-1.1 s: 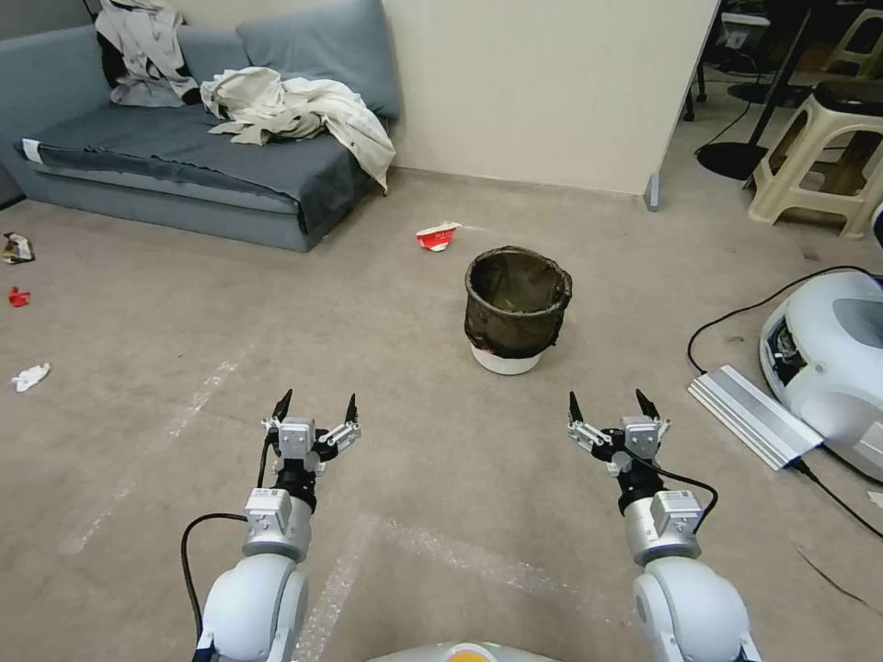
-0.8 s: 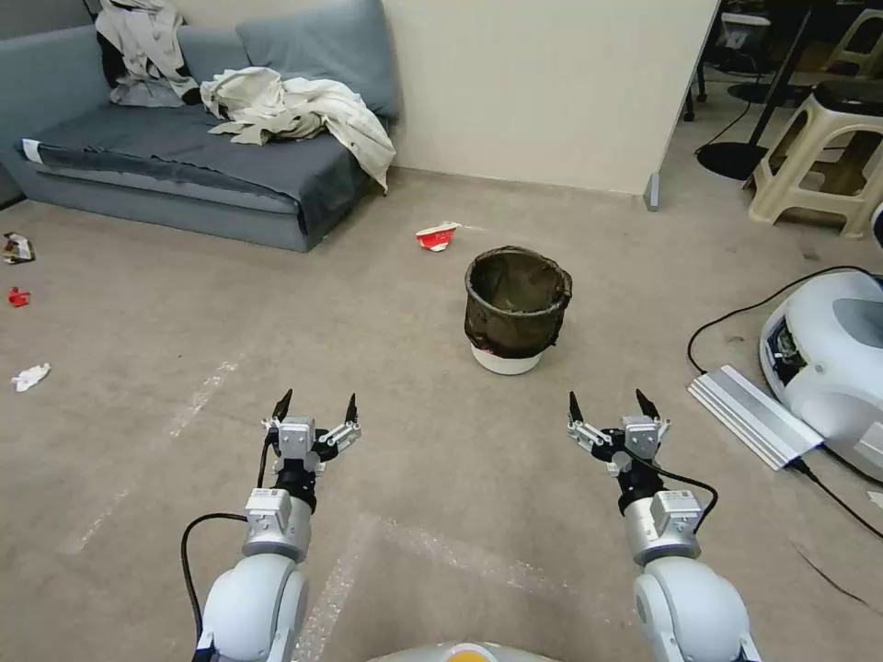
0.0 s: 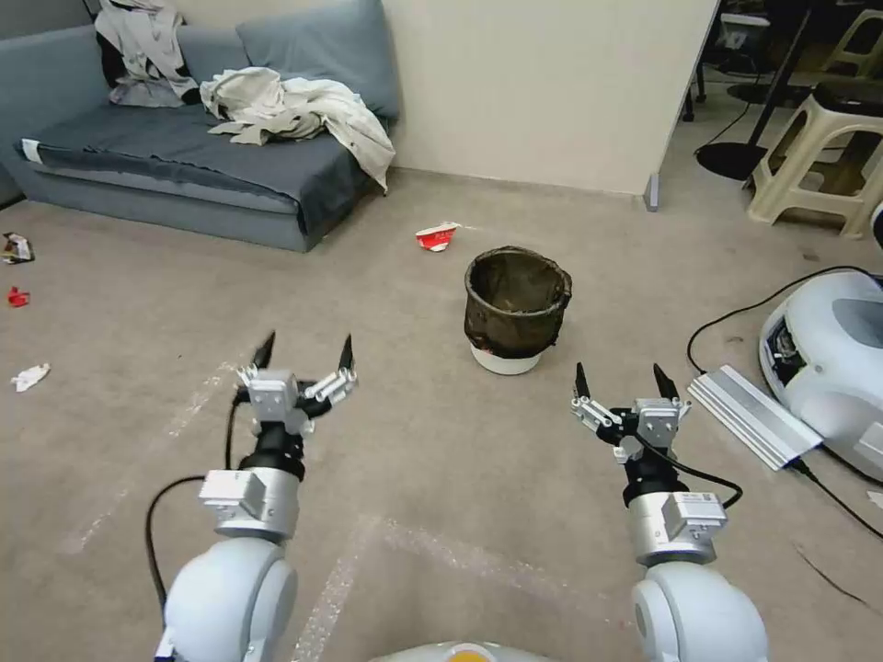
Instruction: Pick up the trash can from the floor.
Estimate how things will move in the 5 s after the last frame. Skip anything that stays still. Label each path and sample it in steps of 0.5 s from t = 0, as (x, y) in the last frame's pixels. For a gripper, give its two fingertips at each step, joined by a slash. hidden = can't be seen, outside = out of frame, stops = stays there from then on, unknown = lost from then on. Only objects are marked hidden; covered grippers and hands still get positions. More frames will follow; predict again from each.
trash can with dark liner: (516, 309) (516, 309) (516, 309) (516, 309) (509, 308) (491, 306) (462, 306) (441, 307) (436, 318) (434, 348) (433, 387)
robot's left gripper: (282, 354)/(353, 356) (259, 350)/(334, 349) (261, 358)/(335, 355) (262, 357)/(335, 354) (262, 355)/(336, 354) (263, 355)/(337, 354) (262, 355)/(336, 354) (262, 356)/(335, 353) (261, 352)/(335, 350) stops

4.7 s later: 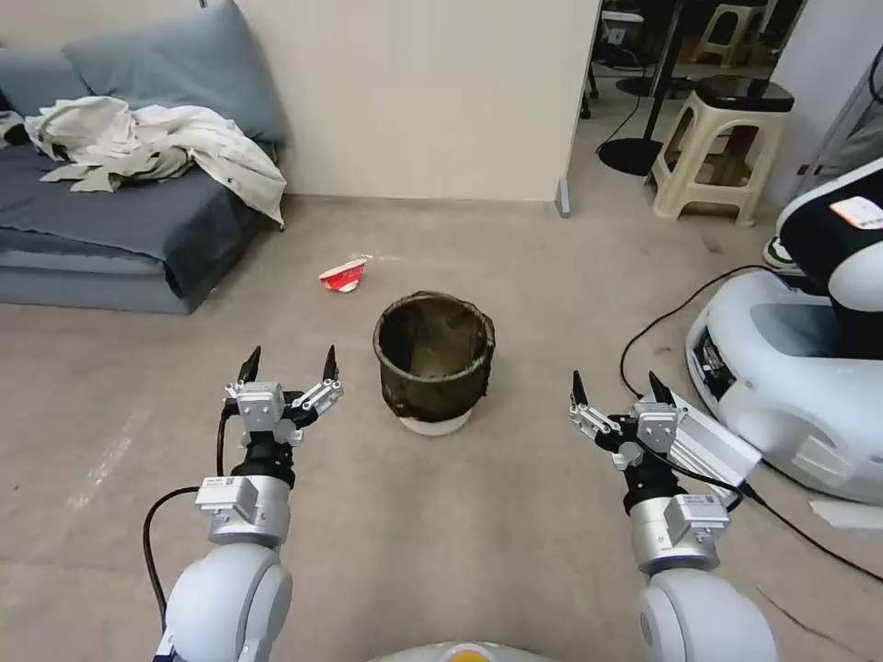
trash can with dark liner: (433, 361) (433, 404) (434, 426) (435, 430) stops
robot's left gripper: (261, 348)/(334, 346) (262, 347)/(335, 344) (291, 342)/(358, 344) (328, 367)/(385, 369) (328, 398)/(383, 398) (338, 406)/(392, 407) (353, 396)/(405, 397) (357, 389)/(407, 390) (354, 396)/(404, 396) (363, 400)/(400, 401) (378, 402)/(387, 402)
robot's right gripper: (652, 369)/(577, 367) (650, 369)/(576, 368) (650, 368)/(576, 367) (650, 369)/(576, 368) (640, 370)/(568, 371) (634, 369)/(563, 369) (629, 372)/(559, 372) stops

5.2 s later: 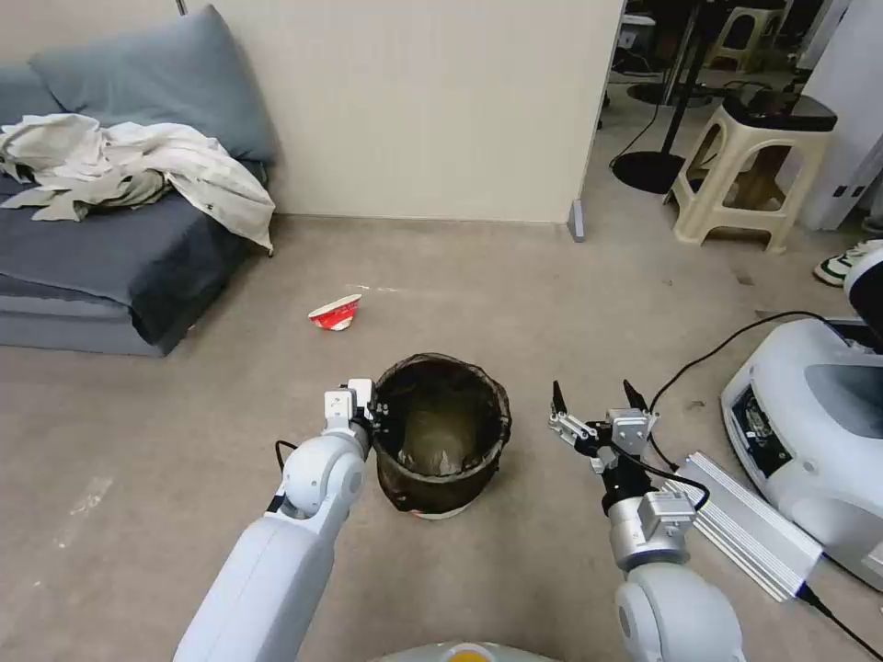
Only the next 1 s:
trash can with dark liner: (440, 434) (425, 401) (417, 364)
robot's left gripper: (381, 403)/(384, 403) (361, 363)/(362, 362) (351, 326)/(353, 326)

